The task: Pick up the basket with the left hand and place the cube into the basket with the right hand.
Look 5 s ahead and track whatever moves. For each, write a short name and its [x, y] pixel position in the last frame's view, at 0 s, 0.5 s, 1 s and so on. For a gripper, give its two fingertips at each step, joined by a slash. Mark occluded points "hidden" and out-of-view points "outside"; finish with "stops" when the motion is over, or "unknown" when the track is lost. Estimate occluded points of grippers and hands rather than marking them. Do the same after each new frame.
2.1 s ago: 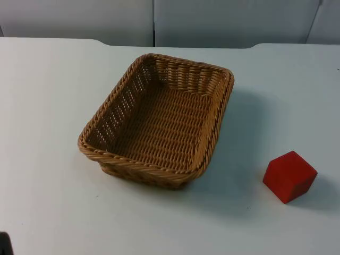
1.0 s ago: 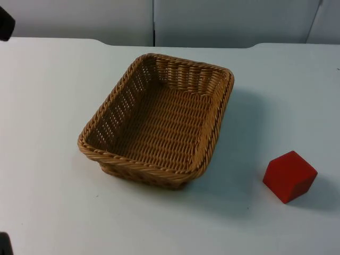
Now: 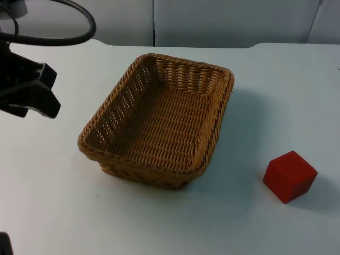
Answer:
brown wicker basket: [158, 121] [158, 121] [158, 121] [158, 121] [158, 121] [159, 122] [165, 129] [162, 124] [148, 104] [147, 97] [113, 51]
left gripper: [55, 115]/[22, 116] [80, 142]/[49, 141] [89, 107]/[59, 109] [91, 109]/[58, 111] [97, 118]/[58, 118] [106, 142]/[72, 141] [100, 143]/[81, 144] [90, 134]/[80, 135] [76, 109]/[65, 110] [73, 99]/[62, 100] [41, 60]/[28, 63]

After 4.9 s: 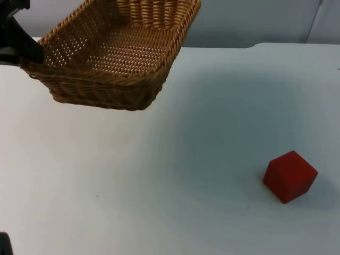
brown wicker basket: [112, 49] [114, 59] [116, 65] stops
left gripper: [40, 58]/[28, 62] [41, 64]/[28, 66] [41, 66]/[28, 69] stops

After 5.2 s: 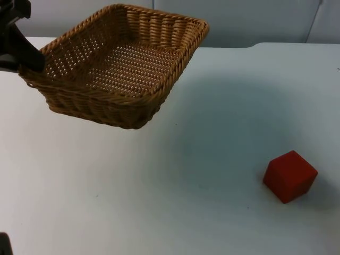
red cube: [290, 177] [290, 177] [290, 177] [293, 177] [297, 177] [301, 176] hidden hidden hidden hidden hidden
right gripper: outside [306, 133]/[320, 126] [275, 171]/[326, 156] [267, 186]/[322, 169] [275, 193]/[323, 176] [295, 194]/[331, 180] outside outside outside outside outside

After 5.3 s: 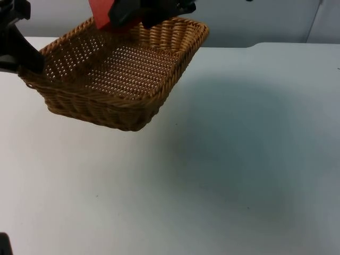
brown wicker basket: [115, 69] [115, 69] [113, 78] [113, 82] [112, 82] [110, 82] [113, 85] [135, 116] [161, 158] stops
red cube: [115, 5] [120, 26] [161, 51] [170, 62] [168, 65] [166, 65] [170, 67] [194, 99] [218, 141] [211, 140] [211, 140]
left gripper: [40, 69]/[27, 70] [40, 69]/[27, 70] [40, 70]/[26, 72] [40, 71]/[26, 72] [39, 70]/[25, 72] [38, 69]/[24, 71] [40, 71]/[26, 73] [71, 79]/[53, 89] [108, 85]/[87, 104] [105, 82]/[86, 96] outside
right gripper: [114, 23]/[118, 6] [116, 25]/[124, 5] [116, 26]/[125, 4] outside outside outside outside outside outside outside outside

